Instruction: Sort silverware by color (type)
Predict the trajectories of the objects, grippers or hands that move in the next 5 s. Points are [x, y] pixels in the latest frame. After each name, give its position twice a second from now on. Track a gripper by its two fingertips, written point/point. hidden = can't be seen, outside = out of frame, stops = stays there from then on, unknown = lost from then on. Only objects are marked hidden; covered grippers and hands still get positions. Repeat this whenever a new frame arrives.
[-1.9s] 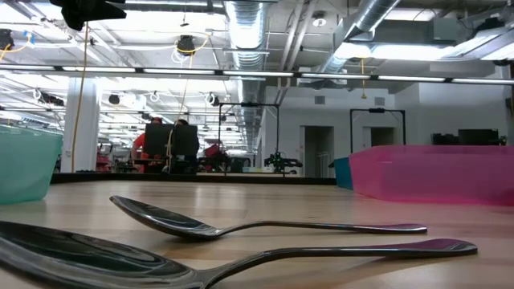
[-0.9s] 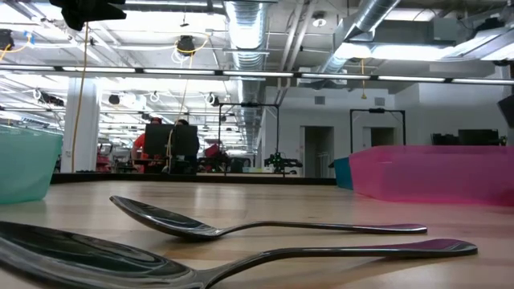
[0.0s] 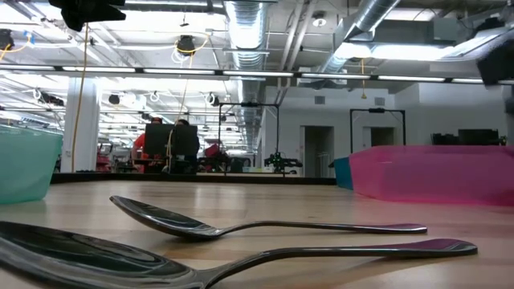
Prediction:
metal spoon: hidden hidden hidden [439, 142] [439, 176] [434, 185] hidden hidden hidden hidden hidden
robot's right gripper: outside [415, 66]/[414, 67] [397, 80]/[397, 80] [432, 151]/[432, 150] [412, 162]/[412, 162] [422, 180]/[422, 180] [417, 184]/[419, 183] [345, 86]/[344, 98] [433, 57]/[412, 86] outside outside

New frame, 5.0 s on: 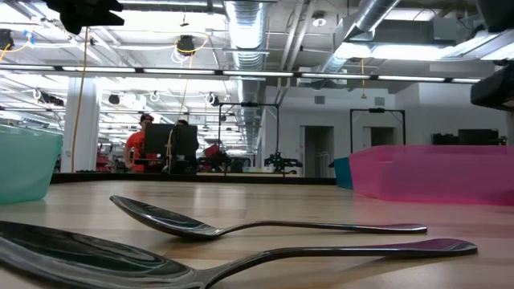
metal spoon: hidden hidden [494, 248] [478, 211] [445, 150] [362, 66] [306, 57] [340, 103] [365, 134] [398, 125] [449, 160]
metal spoon: [245, 224] [245, 224] [240, 223] [230, 223] [225, 222] stops
metal spoon: [197, 263] [197, 263] [181, 263] [177, 264] stops
robot's right gripper: outside outside outside outside outside [357, 67]/[355, 68] [302, 67]/[302, 67] [339, 112]/[339, 112] [364, 143]/[365, 142] [380, 115]/[381, 115] [454, 155]/[454, 155]

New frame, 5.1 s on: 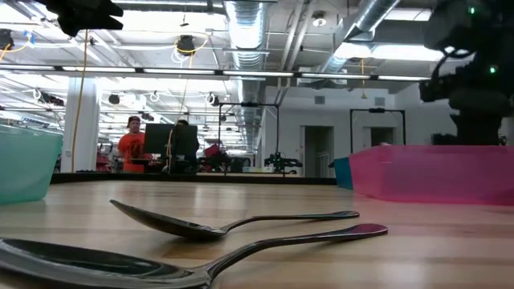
metal spoon: [225, 222] [225, 222] [225, 222] [225, 222] [225, 222] [225, 222] [225, 222] [225, 222] [227, 221] [234, 217] [247, 195]
robot's left gripper: [123, 28]/[123, 18] [123, 33]/[123, 23] [124, 31]/[125, 21] [124, 31]/[125, 21] [124, 31]/[125, 21] [124, 32]/[124, 22] [124, 32]/[124, 22] [123, 34]/[123, 25] stops
robot's right gripper: [460, 163]/[461, 163] [485, 190]/[485, 190] [478, 194]/[477, 192] [435, 153]/[434, 150] [346, 50]/[347, 62] [287, 17]/[283, 34] [277, 77]/[267, 90] [233, 132]/[222, 135] [277, 249]/[261, 234] [277, 246]/[274, 242] [266, 219]/[266, 218]

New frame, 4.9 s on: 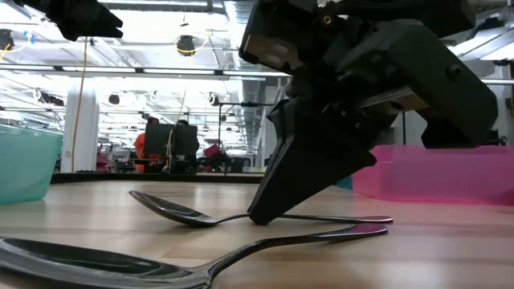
metal spoon: [243, 214] [261, 120] [335, 118] [409, 117] [452, 153] [460, 170] [459, 183] hidden hidden hidden hidden
robot's right gripper: [267, 230]/[266, 229] [268, 124]/[268, 124] [344, 86]/[344, 85] [413, 105]/[413, 105] [456, 158]/[455, 158] [444, 157]/[444, 157] [451, 183]/[451, 183] [443, 186]/[442, 185] [414, 152]/[413, 151] [335, 53]/[335, 60] outside/[289, 5]

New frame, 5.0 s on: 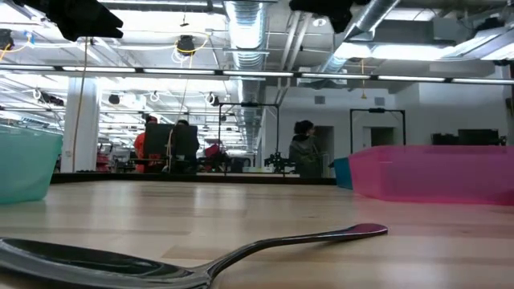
metal spoon: [175, 264] [175, 264] [175, 264] [175, 264] [175, 264] [175, 264] [182, 256] [195, 242] [206, 225] [211, 196] [207, 134]
robot's right gripper: outside/[289, 5] outside/[244, 11] outside/[200, 20] [217, 93]/[203, 102] [277, 127]/[239, 132] [298, 224]/[252, 203] [302, 246]/[255, 219] [300, 253]/[281, 241] [274, 237]/[273, 236] [256, 223]/[255, 222] [240, 141]/[239, 141]

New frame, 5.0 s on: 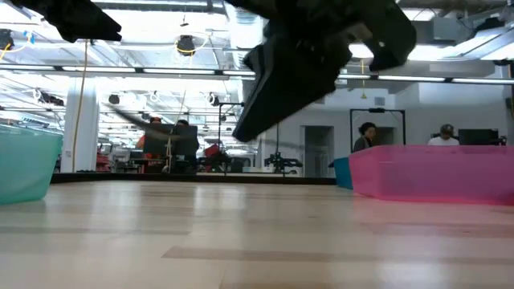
metal spoon: [207, 134] [258, 72] [337, 88] [404, 124] [452, 164] [465, 186] hidden hidden hidden hidden hidden
robot's right gripper: [240, 141]/[239, 141] [275, 78]/[275, 78] [347, 87]/[347, 87] [409, 107]/[409, 107] [452, 167]/[452, 167] [457, 183]/[457, 181] [454, 184]/[456, 180] [428, 144]/[429, 144] [399, 75]/[399, 85] [397, 17]/[394, 35] [395, 11]/[392, 28]

